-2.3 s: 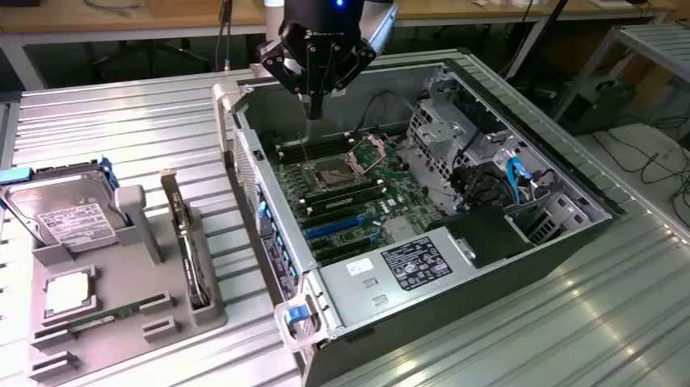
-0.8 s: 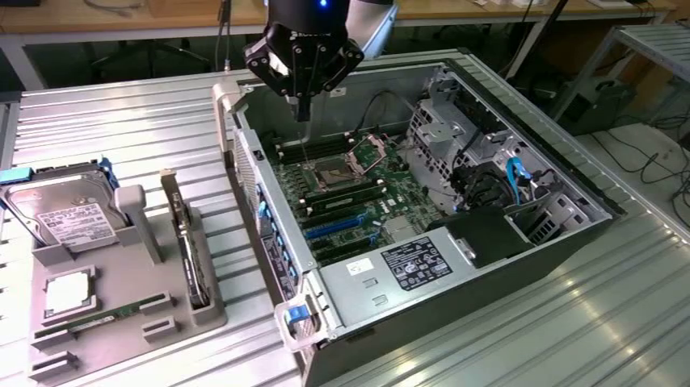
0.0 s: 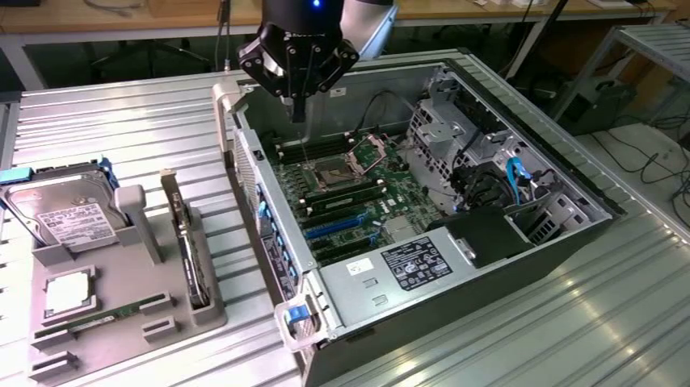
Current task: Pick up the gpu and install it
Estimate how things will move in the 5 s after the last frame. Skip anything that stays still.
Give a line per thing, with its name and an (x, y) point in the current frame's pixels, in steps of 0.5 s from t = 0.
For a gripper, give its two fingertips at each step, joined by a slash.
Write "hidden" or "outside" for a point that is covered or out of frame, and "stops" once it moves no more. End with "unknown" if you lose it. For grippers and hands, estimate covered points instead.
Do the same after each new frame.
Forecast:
gripper: (297, 118)/(296, 118) (291, 119)/(291, 119) (287, 120)/(286, 120) (283, 120)/(283, 120) (280, 121)/(279, 121) (276, 122)/(276, 122) (272, 123)/(272, 123) (268, 123)/(268, 123) (265, 124)/(264, 124) (262, 125)/(261, 125) (258, 126)/(258, 126)

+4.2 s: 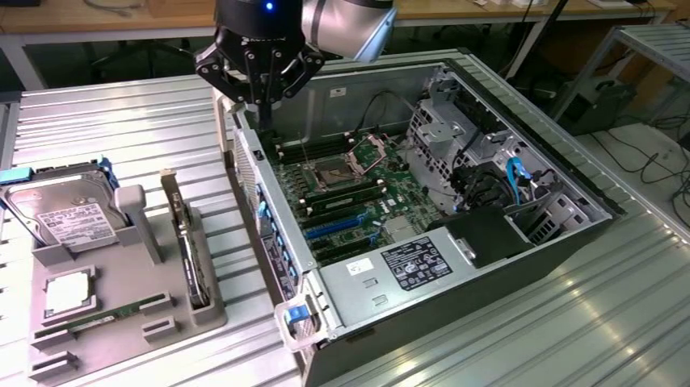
gripper: (264, 124)/(263, 124) (260, 125)/(260, 125) (257, 126)/(256, 126) (253, 127)/(253, 127) (249, 128)/(249, 128) (246, 128)/(245, 128) (242, 129)/(241, 129) (237, 130)/(237, 130) (231, 132)/(231, 132) (223, 134)/(223, 134) (216, 137)/(216, 137)

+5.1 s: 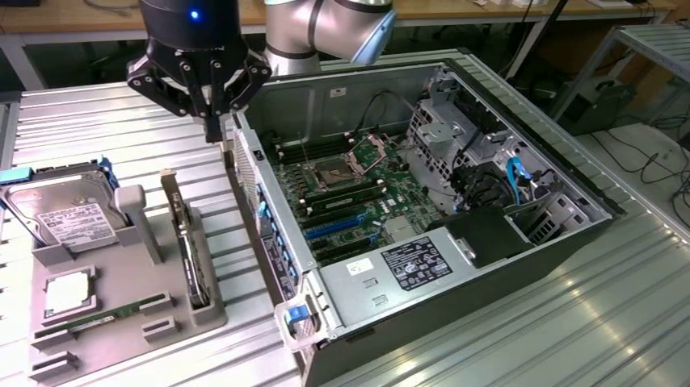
gripper: (215, 137)/(214, 137) (208, 140)/(207, 140) (202, 142)/(201, 143) (194, 145)/(193, 145) (186, 148)/(185, 148) (180, 150)/(179, 150) (172, 152)/(171, 153) (165, 155)/(164, 155) (160, 160)/(159, 160) (157, 169)/(156, 169) (158, 178)/(157, 179)

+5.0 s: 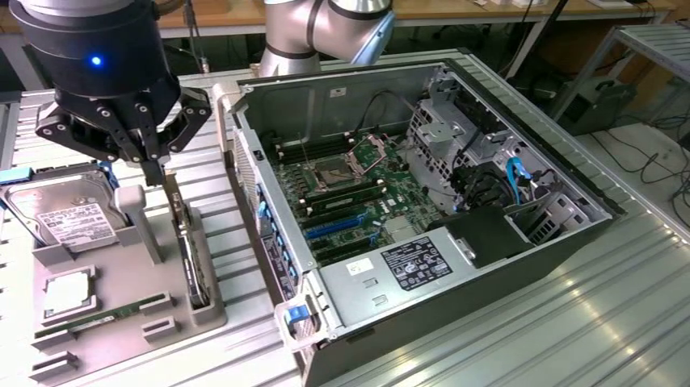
gripper: (158, 178)/(157, 179) (159, 186)/(159, 186) (161, 192)/(161, 192) (162, 193)/(161, 193) (162, 193)/(161, 193) (162, 193)/(161, 193) (172, 191)/(151, 195) (184, 187)/(137, 196) (188, 187)/(134, 198) (189, 192)/(136, 203) (189, 194)/(137, 205)

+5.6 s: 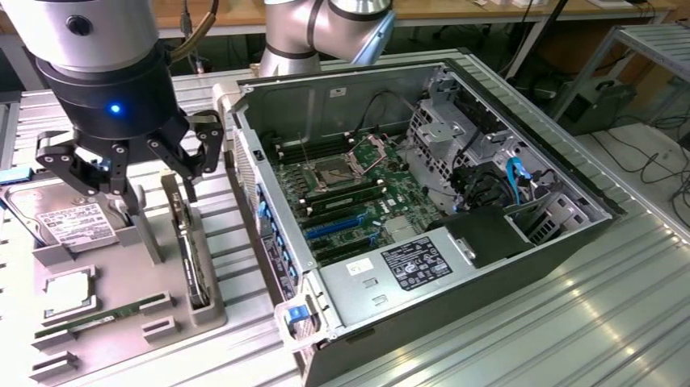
gripper: (190, 197)/(138, 208) (191, 199)/(139, 211) (191, 201)/(140, 213) (192, 204)/(141, 215) (193, 208)/(143, 219) (194, 212)/(145, 223) (195, 215)/(146, 226) (195, 217)/(147, 228) (196, 218)/(148, 229) stops

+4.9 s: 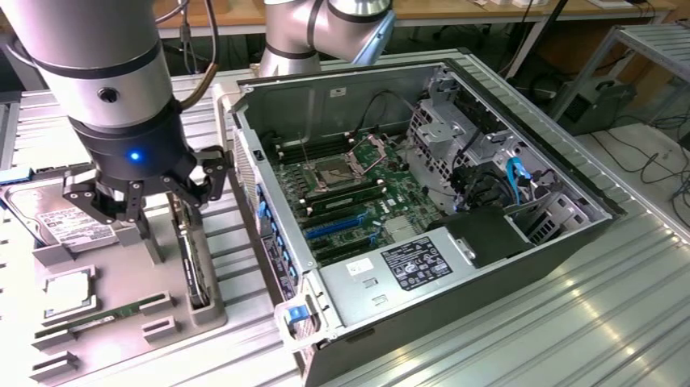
gripper: (197, 221)/(150, 233) (197, 223)/(151, 235) (198, 227)/(152, 238) (199, 229)/(153, 240) (199, 231)/(154, 242) (200, 232)/(154, 244) (201, 236)/(156, 247) (203, 238)/(159, 249) (204, 240)/(160, 252) (205, 244)/(162, 256) (206, 247)/(163, 258)

